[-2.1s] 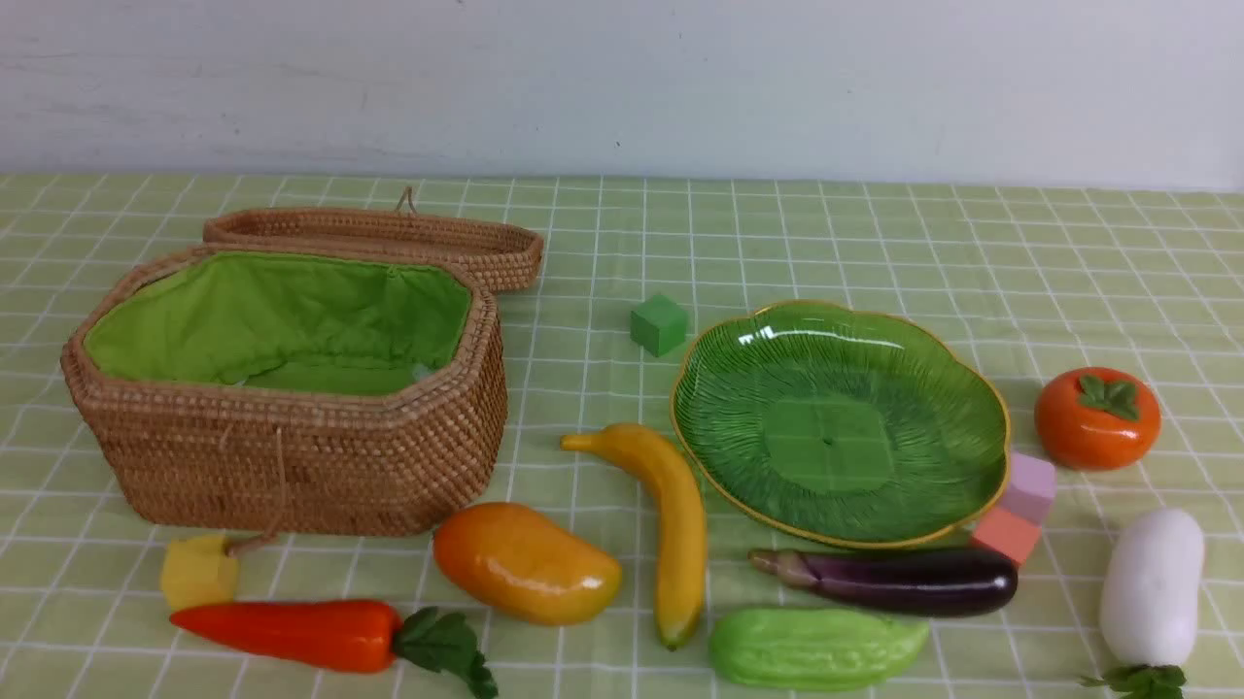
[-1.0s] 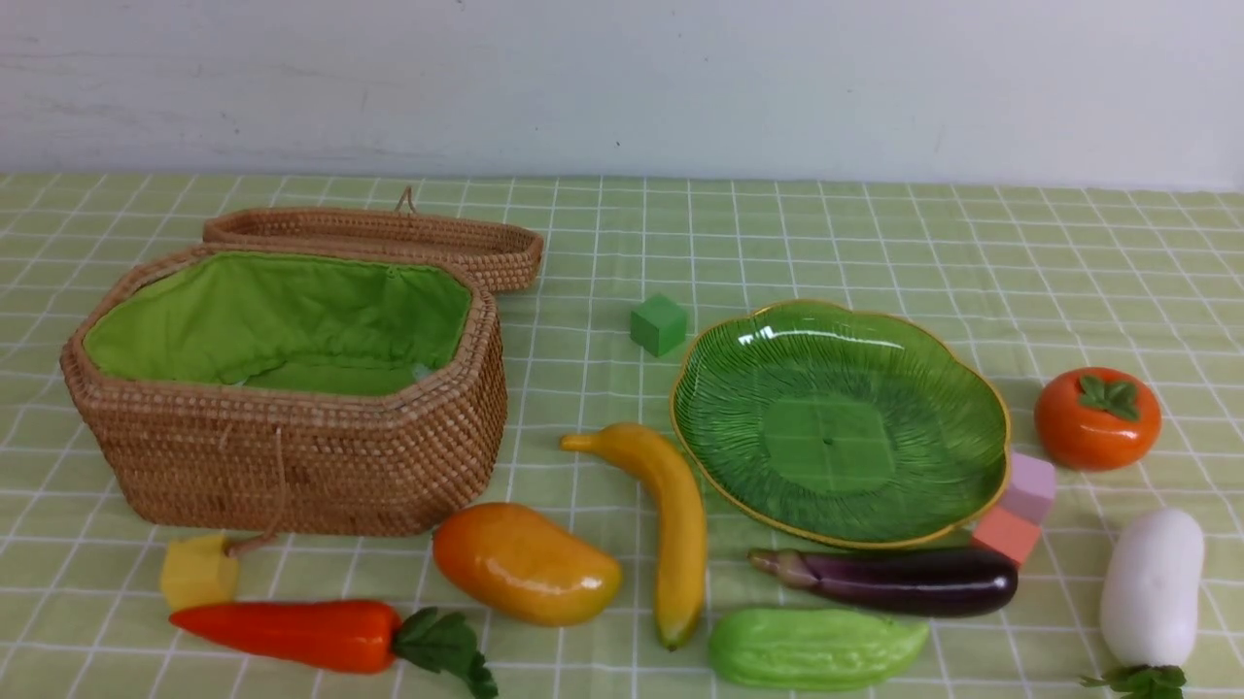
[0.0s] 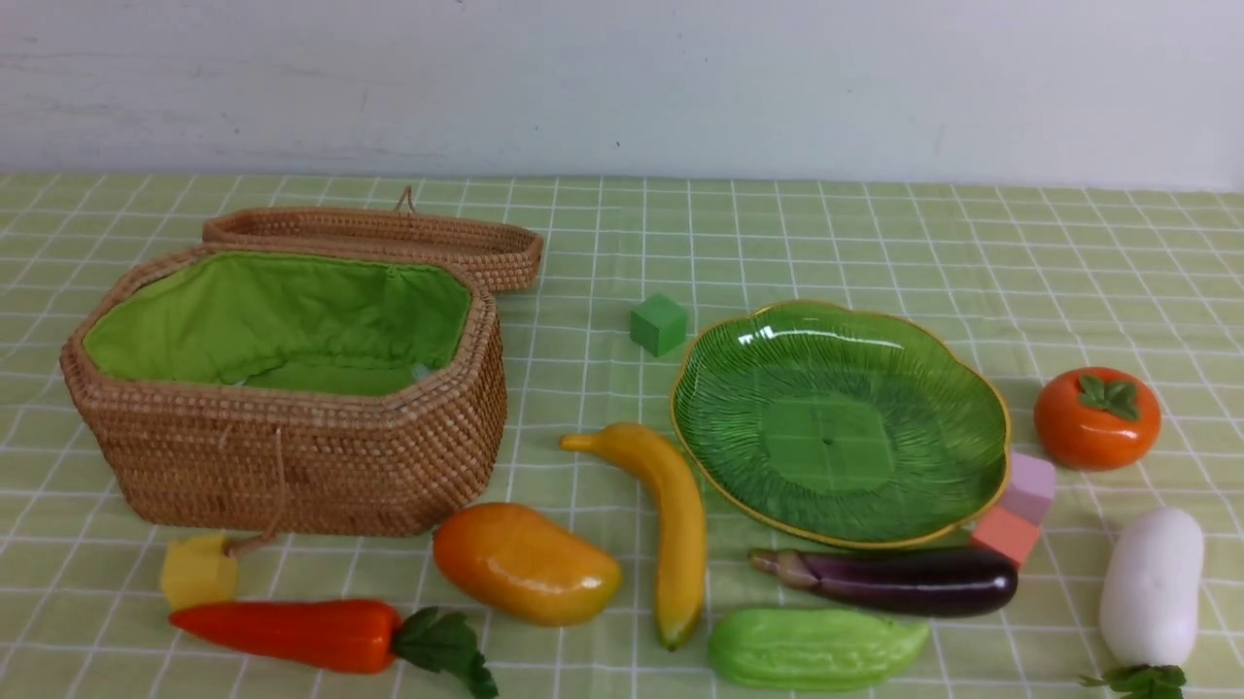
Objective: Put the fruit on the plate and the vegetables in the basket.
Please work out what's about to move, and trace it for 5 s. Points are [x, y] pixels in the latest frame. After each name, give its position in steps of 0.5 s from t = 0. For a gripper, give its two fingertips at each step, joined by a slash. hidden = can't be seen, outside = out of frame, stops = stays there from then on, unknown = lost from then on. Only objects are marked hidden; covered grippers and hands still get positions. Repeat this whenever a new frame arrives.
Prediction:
orange carrot with leaves: [327, 637] [327, 637] [327, 637] [327, 637] [327, 637] [313, 644] [294, 654] [270, 672] [270, 683] [223, 657] [222, 491]
robot's left gripper: outside [74, 425]/[74, 425] [292, 537]/[292, 537] [330, 589]/[333, 594] [316, 582]/[319, 688] [316, 628]/[305, 681] [290, 639]/[282, 688] [273, 657]/outside [308, 651]/outside [271, 684]/outside [207, 360]/[209, 437]

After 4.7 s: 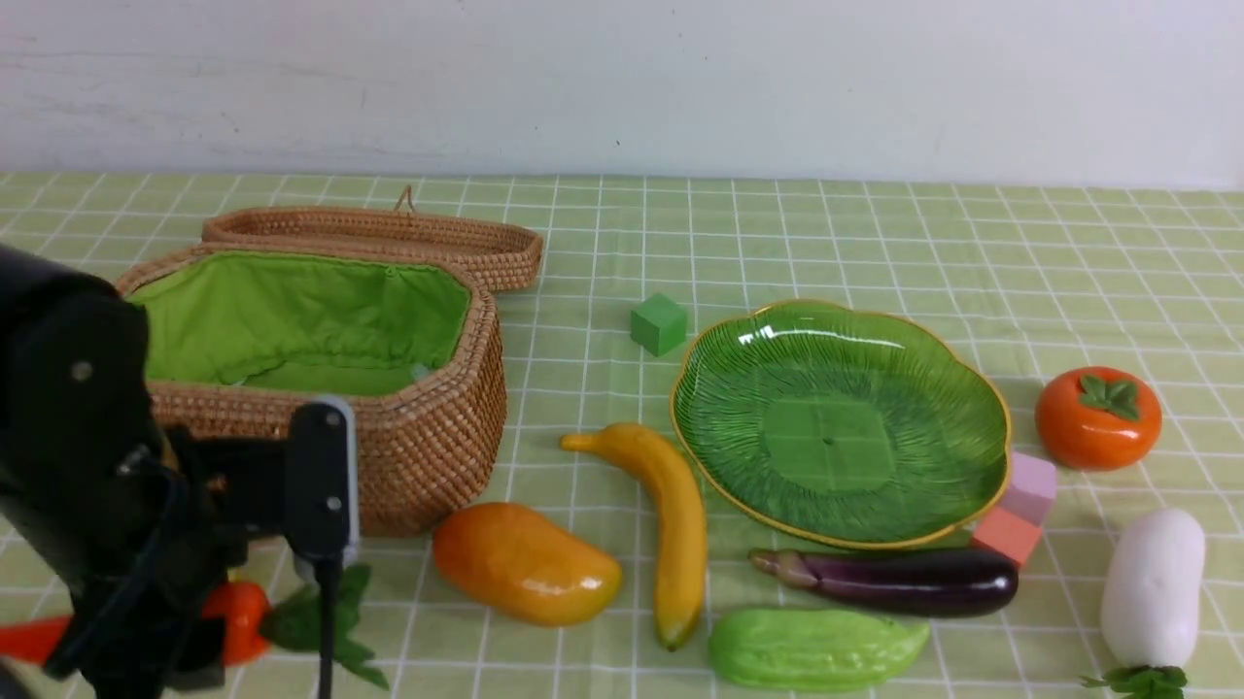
orange carrot with leaves: [185, 629] [247, 399] [284, 323] hidden hidden hidden hidden hidden hidden hidden [340, 386]
orange mango: [527, 563] [527, 563] [527, 563] [527, 563] [527, 563] [520, 564] [527, 563] [656, 485] [814, 386] [833, 404] [849, 403]
robot's left gripper: [214, 619]/[207, 696] [260, 271]/[260, 341] [305, 253]/[315, 316] [255, 236]/[309, 320] [536, 560]/[532, 586] [593, 519]/[571, 625] [555, 550]/[547, 632] [686, 451]/[706, 544] [855, 337]/[893, 406] [845, 311]/[899, 392] [726, 340]/[726, 341]

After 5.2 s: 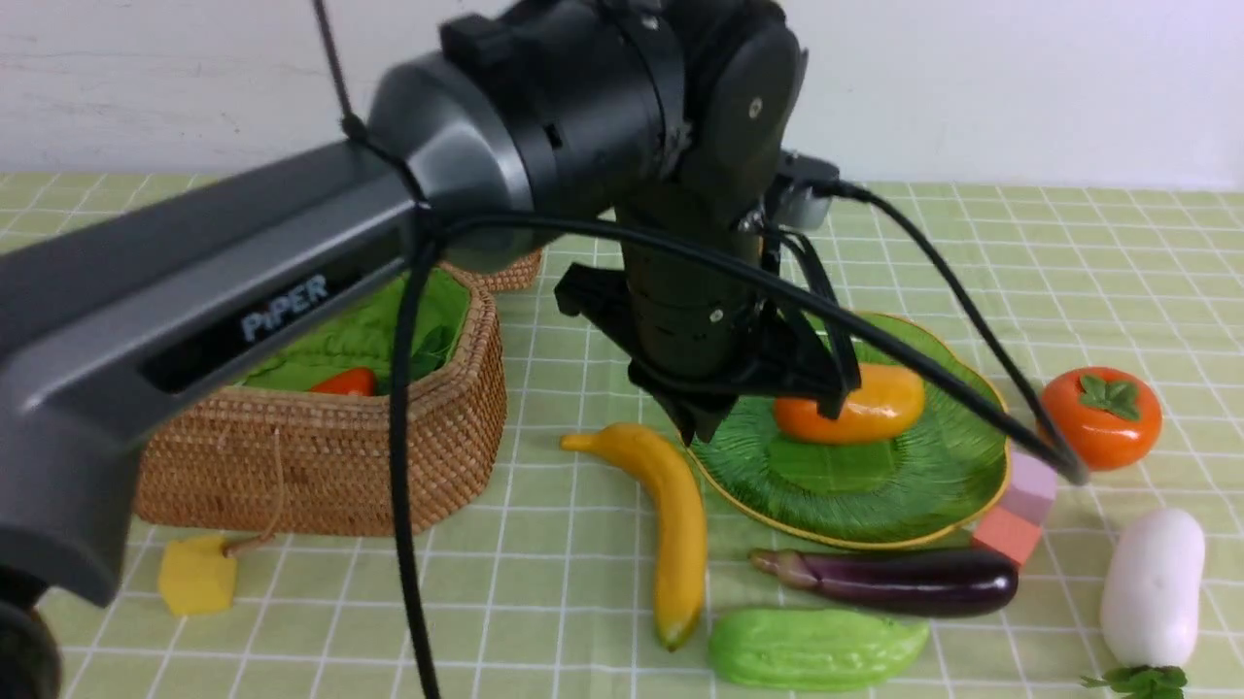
orange mango: [849, 402] [848, 398] [848, 398] [849, 399] [847, 395] [844, 388] [828, 385] stops
yellow banana: [663, 513] [663, 513] [638, 489] [729, 405] [812, 386] [837, 438] [842, 449] stops
robot's left gripper: [701, 418]/[710, 422] [629, 510]/[716, 556] [607, 533]/[650, 555] [642, 323]/[692, 346] [867, 423]/[875, 468] [864, 411]/[880, 498] [825, 224]/[848, 244] [492, 299]/[492, 299] [180, 573]/[180, 573] [152, 579]/[152, 579] [142, 608]/[142, 608]
robot's right gripper: outside outside outside outside outside outside outside outside [940, 663]/[946, 637] [808, 697]/[813, 614] outside/[771, 612]

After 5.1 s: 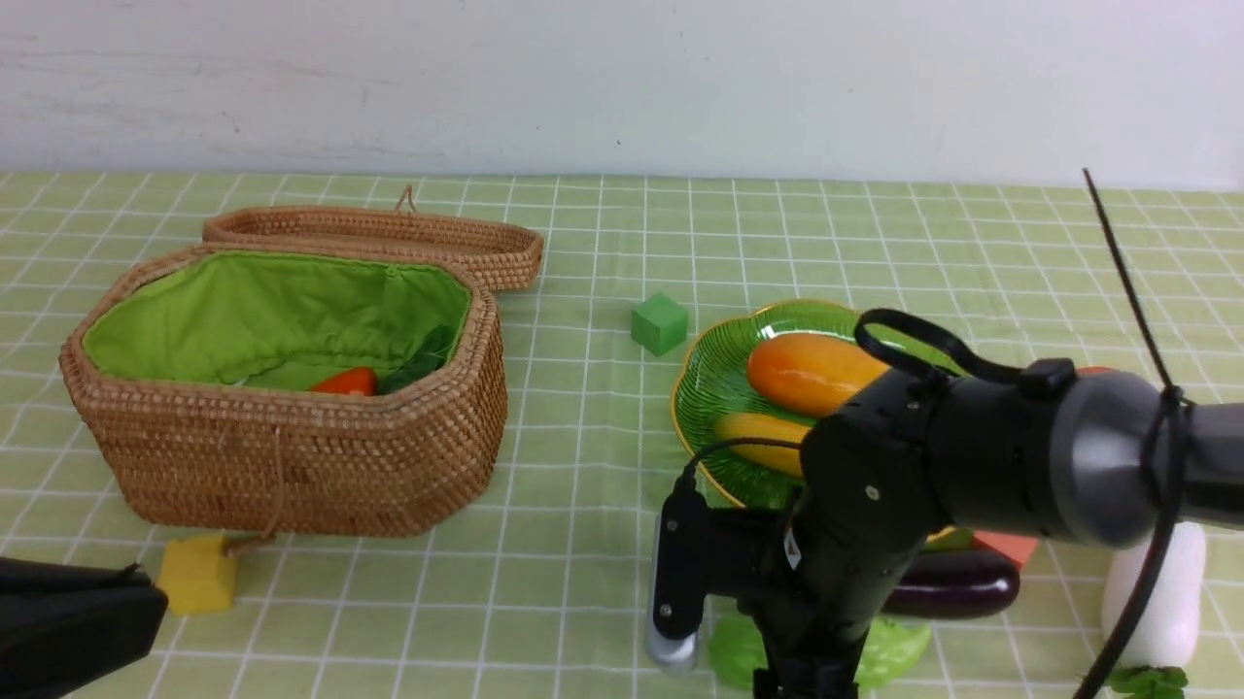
green bitter gourd: [816, 649] [757, 593] [558, 397] [362, 229] hidden hidden hidden hidden hidden hidden hidden
white radish with leaves: [1151, 602] [1151, 602] [1151, 602] [1151, 602] [1151, 602] [1151, 602] [1151, 602] [1155, 606] [1073, 528] [782, 356] [457, 353]
robot's left gripper: [140, 611]/[141, 611] [126, 608]/[126, 608] outside outside outside [181, 557]/[182, 558] [203, 584]/[204, 585] [201, 581]/[203, 585] [181, 558]/[183, 562] outside outside
robot's right gripper: outside/[773, 622] outside/[783, 643] [452, 339]/[498, 283] [288, 244]/[337, 189] [339, 239]/[391, 199] [820, 230]/[820, 230] [1180, 526]/[1227, 535] [1090, 560]/[1201, 597] [1122, 600]/[1209, 616] [554, 228]/[626, 200] [262, 237]/[339, 190]

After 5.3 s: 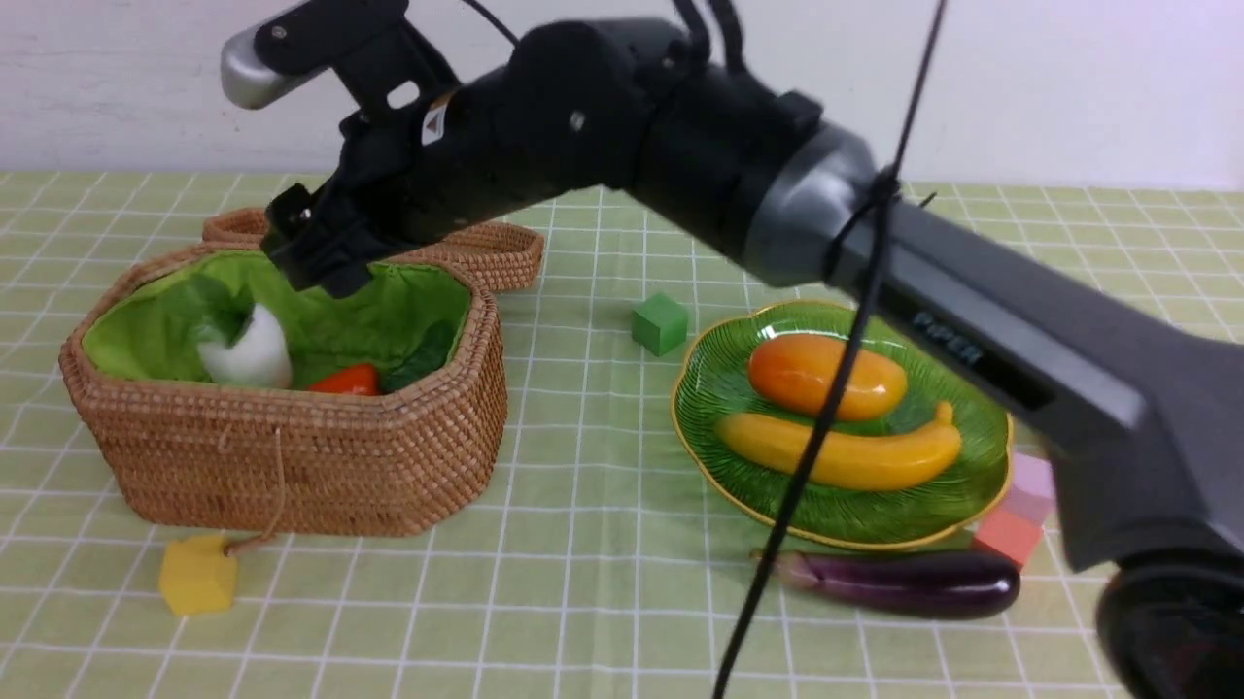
purple eggplant: [892, 579] [892, 579] [892, 579] [892, 579] [895, 586] [874, 591] [846, 593] [818, 596] [410, 184] [342, 239] [338, 280]
robot's left gripper: outside [141, 522]/[145, 526] [204, 631]/[207, 640] [199, 648]/[203, 658] [197, 651]/[201, 662] [197, 651]/[201, 662] [196, 652]/[201, 663] [175, 635]/[181, 648] outside outside outside
robot's right gripper: [276, 246]/[360, 186] [588, 183]/[588, 183] [1025, 539]/[1049, 507] [957, 617]/[977, 526] [946, 632]/[960, 552] [923, 668]/[938, 588] [916, 690]/[929, 626] [859, 690]/[873, 623] [422, 296]/[467, 239] [330, 293]/[381, 240] [439, 272]/[490, 213]

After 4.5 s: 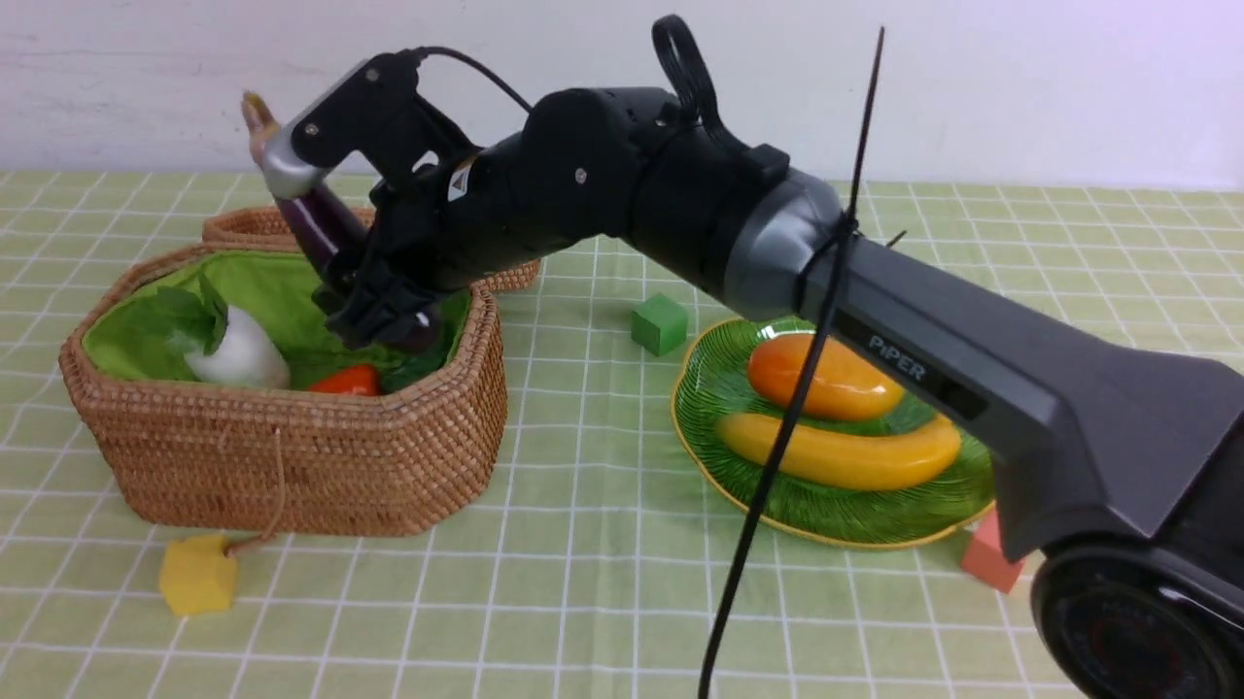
yellow banana: [842, 449] [842, 449] [842, 449] [842, 449] [842, 449] [842, 449] [842, 449] [839, 451] [828, 437] [812, 414] [812, 416]
purple eggplant: [342, 239] [338, 280] [333, 322] [329, 363] stops
orange persimmon: hidden hidden hidden [1098, 417] [1087, 411] [1059, 404] [1137, 365] [1010, 394] [929, 430] [923, 458] [923, 458]
robot's left gripper: outside outside [244, 622]/[250, 638] [329, 596]/[334, 616] [404, 509]/[411, 526] [406, 500]/[413, 517] [407, 501]/[414, 518] [406, 518]/[413, 535] [405, 543]/[411, 560] [404, 535]/[411, 551] [119, 657]/[126, 669]
robot's right gripper: [330, 293]/[381, 240] [439, 272]/[490, 213] [983, 150]/[984, 149] [1171, 376]/outside [1079, 382]/[1154, 424] [1021, 389]/[1080, 421] [1091, 351]/[1159, 375] [884, 365]/[949, 375] [897, 384]/[981, 388] [963, 331]/[1038, 330] outside

